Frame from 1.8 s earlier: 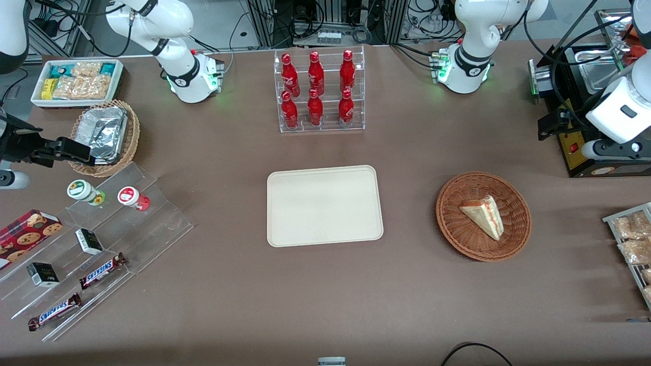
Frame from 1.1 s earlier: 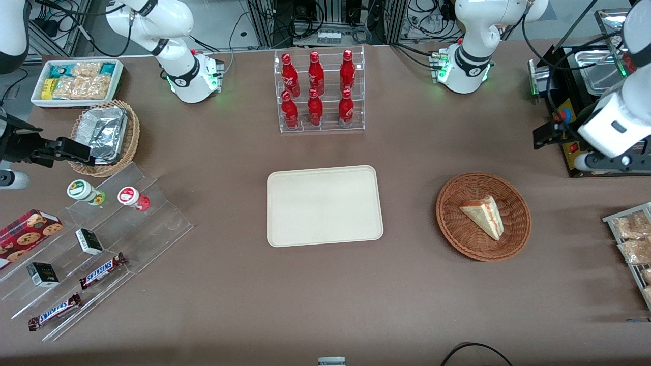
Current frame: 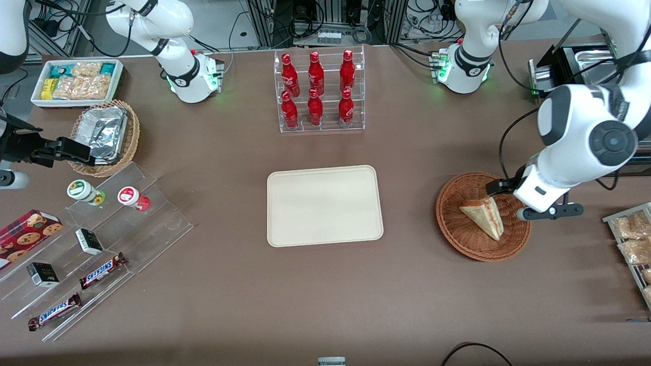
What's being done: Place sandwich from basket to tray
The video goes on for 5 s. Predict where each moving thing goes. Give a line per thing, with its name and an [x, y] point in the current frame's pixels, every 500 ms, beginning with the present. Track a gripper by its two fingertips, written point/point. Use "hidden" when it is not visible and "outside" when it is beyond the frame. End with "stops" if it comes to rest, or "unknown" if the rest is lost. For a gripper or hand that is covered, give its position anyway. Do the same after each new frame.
triangular sandwich: [485, 216] [485, 216] [485, 216] [485, 216] [485, 216] [485, 216] [485, 216] [485, 214] [481, 211] [447, 204] [408, 202]
gripper: [491, 194]/[524, 190] [485, 204]/[515, 193] [489, 213]/[512, 194] [483, 214]/[502, 195] [481, 213]/[499, 194] [479, 214]/[496, 195] [477, 214]/[492, 196] [481, 209]/[486, 203] [480, 201]/[483, 198] [447, 191]/[451, 189] [402, 181]/[407, 180]

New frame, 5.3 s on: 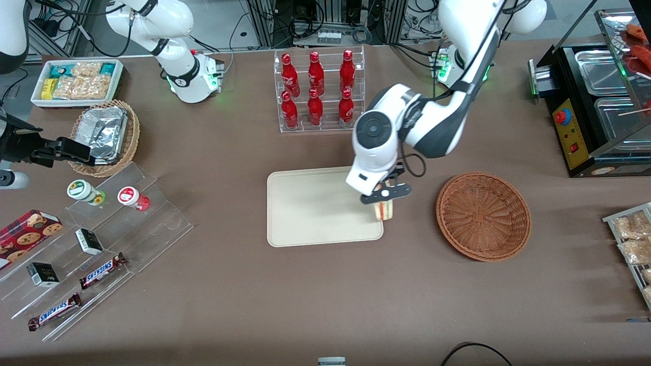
triangular sandwich: [382, 201] [353, 203] [335, 208] [327, 211] stops
gripper: [378, 182]/[383, 181] [350, 186]/[354, 185] [329, 193]/[334, 192] [322, 196]/[327, 195] [323, 197]/[327, 196] [322, 198]/[327, 197] [312, 201]/[335, 194] [308, 196]/[335, 187] [321, 194]/[351, 188] [360, 202]/[393, 200] [410, 202]/[445, 206]

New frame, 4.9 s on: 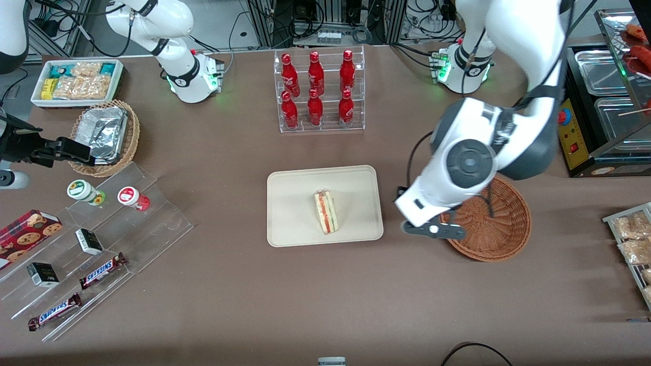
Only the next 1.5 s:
gripper: [403, 202]/[438, 206] [432, 197]/[468, 203] [455, 175]/[492, 182] [473, 155]/[510, 161]

